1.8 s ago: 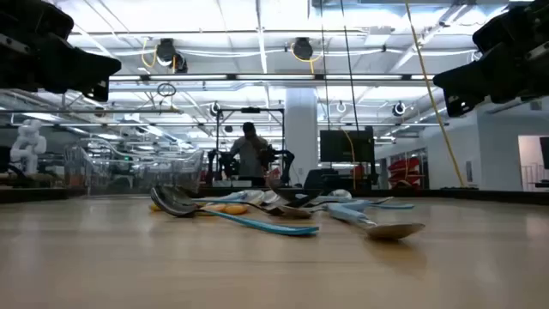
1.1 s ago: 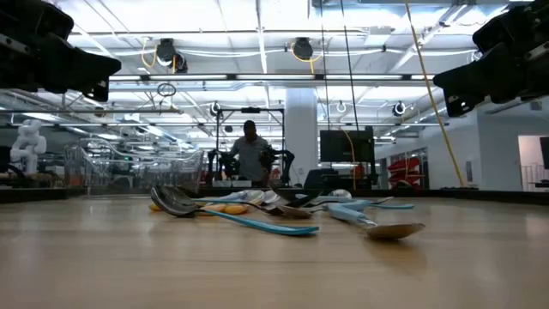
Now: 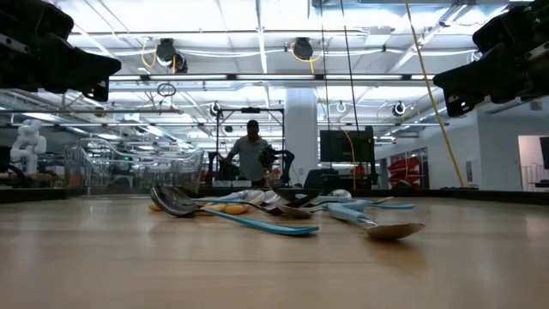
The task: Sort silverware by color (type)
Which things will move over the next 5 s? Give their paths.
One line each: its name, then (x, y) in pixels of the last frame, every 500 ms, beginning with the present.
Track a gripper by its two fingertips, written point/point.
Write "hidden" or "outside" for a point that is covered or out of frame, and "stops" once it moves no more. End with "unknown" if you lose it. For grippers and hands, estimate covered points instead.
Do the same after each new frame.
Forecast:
robot's right gripper: (440, 102)/(439, 102) (440, 102)/(439, 102) (439, 97)/(438, 97) (438, 89)/(437, 90) (422, 80)/(422, 80) (407, 60)/(407, 61) (389, 62)/(389, 62) (387, 91)/(386, 91) (368, 138)/(366, 140) (373, 178)/(369, 177) (362, 178)/(357, 176)

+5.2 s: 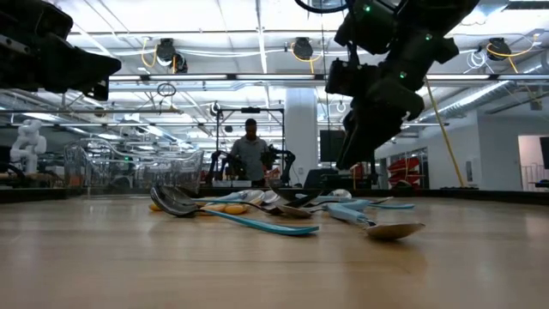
teal-handled metal spoon: (347, 203) (347, 203) (347, 203) (346, 202) (345, 202) (344, 202) (349, 202) (351, 202) (315, 161) (283, 114) (261, 71)
robot's left gripper: (120, 67)/(119, 67) (120, 67)/(119, 67) (120, 68)/(119, 67) (120, 68)/(119, 68) (120, 68)/(119, 68) (120, 68)/(119, 68) (120, 68)/(119, 68) (120, 68)/(119, 68) (120, 68)/(119, 68) (123, 64)/(123, 63) (128, 48)/(128, 48)
robot's right gripper: (342, 176)/(339, 176) (341, 200)/(340, 197) (344, 210)/(343, 207) (345, 210)/(344, 208) (346, 212)/(344, 209) (345, 229)/(343, 225) (346, 229)/(346, 228) (344, 218)/(344, 217) (328, 192)/(328, 192) (274, 102)/(274, 102) (253, 66)/(254, 67)

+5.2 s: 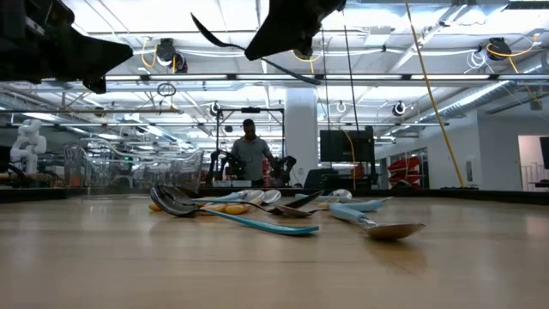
teal-handled metal spoon: (252, 53) (244, 48) (236, 43) (233, 40) (237, 40) (241, 41) (244, 41) (246, 41) (241, 47) (235, 52) (230, 56)
robot's left gripper: (135, 54)/(132, 51) (152, 45)/(141, 28) (201, 41)/(191, 27) (231, 61)/(230, 44) (238, 77)/(242, 62) (262, 70)/(270, 56) (271, 73)/(283, 64) (273, 81)/(275, 80) (260, 92)/(260, 91) (241, 100)/(242, 100) (239, 109)/(239, 109)
robot's right gripper: (248, 62)/(248, 62) (226, 34)/(227, 34) (224, 33)/(225, 33) (222, 44)/(223, 45) (234, 30)/(234, 31) (240, 29)/(241, 30) (243, 33)/(243, 34) (242, 39)/(243, 40) (240, 53)/(243, 56) (236, 48)/(240, 53) (233, 45)/(236, 51)

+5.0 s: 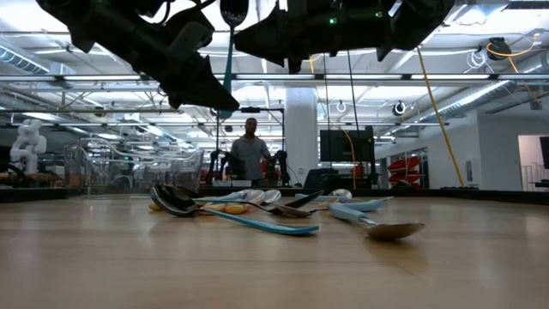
teal-handled metal spoon: (230, 56) (232, 53) (232, 52) (234, 54) (235, 55) (239, 57) (257, 57) (270, 51) (266, 50) (251, 45) (245, 44)
robot's left gripper: (239, 109)/(239, 109) (242, 105)/(242, 105) (243, 105)/(243, 105) (243, 105)/(243, 105) (242, 105)/(243, 104) (239, 103)/(242, 99) (232, 96)/(236, 92) (229, 93)/(234, 90) (231, 76)/(237, 75) (215, 75)/(234, 79) (212, 89)/(229, 98)
robot's right gripper: (233, 45)/(236, 51) (233, 40)/(236, 46) (232, 39)/(233, 44) (232, 39)/(234, 45) (233, 46)/(233, 46) (240, 50)/(240, 50) (256, 55)/(256, 55) (271, 44)/(271, 44) (268, 51)/(268, 51) (255, 44)/(255, 44) (248, 44)/(248, 44)

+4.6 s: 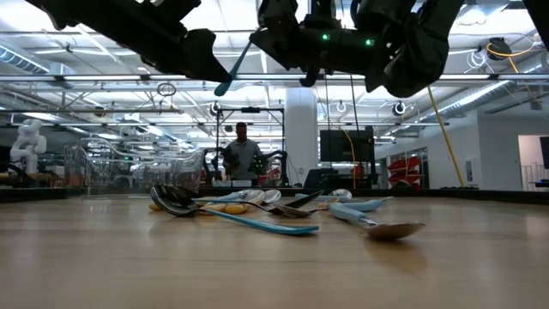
teal-handled metal spoon: (249, 45) (244, 44) (245, 44) (245, 45) (247, 45) (247, 46) (246, 46) (246, 50) (221, 30) (205, 32) (180, 54)
robot's left gripper: (215, 76)/(233, 80) (213, 88)/(230, 95) (219, 89)/(233, 94) (225, 87)/(237, 90) (225, 97)/(237, 101) (229, 94)/(236, 97) (232, 95)/(237, 97) (235, 95)/(235, 95) (210, 70)/(210, 70) (177, 67)/(177, 67) (140, 75)/(140, 75)
robot's right gripper: (253, 42)/(253, 42) (248, 44)/(248, 44) (248, 45)/(248, 45) (250, 46)/(250, 46) (251, 48)/(251, 48) (251, 48)/(251, 48) (250, 50)/(250, 50) (244, 59)/(247, 62) (242, 71)/(248, 76) (262, 52)/(267, 57) (271, 44)/(274, 49)

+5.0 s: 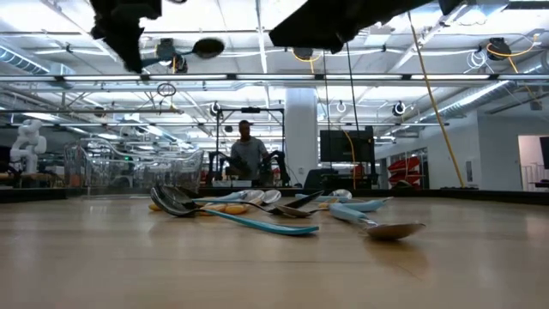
teal-handled metal spoon: (180, 54) (161, 86) (149, 111) (149, 124) (151, 139) (153, 147) (156, 149) (158, 149) (154, 164) (148, 186) (148, 186)
robot's left gripper: (140, 75)/(140, 75) (108, 93)/(108, 93) (105, 110)/(106, 110) (103, 118)/(104, 119) (105, 130)/(106, 131) (106, 137)/(106, 138) (115, 141)/(115, 141) (116, 141)/(117, 142) (117, 141)/(117, 142) (118, 141)/(122, 143) (140, 107)/(144, 109)
robot's right gripper: (271, 44)/(274, 49) (290, 15)/(286, 27) outside outside outside outside outside stops

